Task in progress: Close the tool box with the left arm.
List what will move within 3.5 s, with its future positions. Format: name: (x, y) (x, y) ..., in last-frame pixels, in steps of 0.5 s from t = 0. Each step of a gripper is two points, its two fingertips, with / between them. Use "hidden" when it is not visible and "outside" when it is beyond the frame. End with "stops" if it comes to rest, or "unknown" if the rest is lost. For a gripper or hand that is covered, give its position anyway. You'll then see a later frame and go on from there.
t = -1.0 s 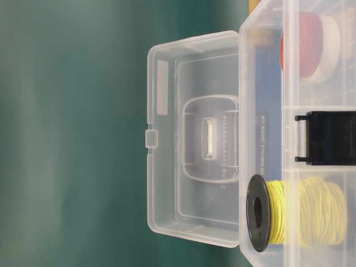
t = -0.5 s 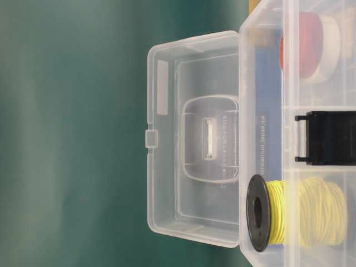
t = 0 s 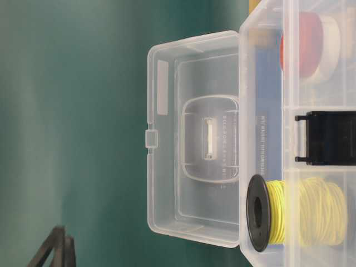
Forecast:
clear plastic tool box lid: (194, 139) (194, 139) (190, 139) (184, 139) (177, 139) (180, 137) (227, 134) (240, 133)
black robot gripper: (60, 227)/(63, 228) (122, 178)/(124, 180) (141, 160)/(143, 163) (129, 163)/(132, 166) (118, 166)/(121, 170) (140, 192)/(143, 197) (100, 226)/(105, 232) outside

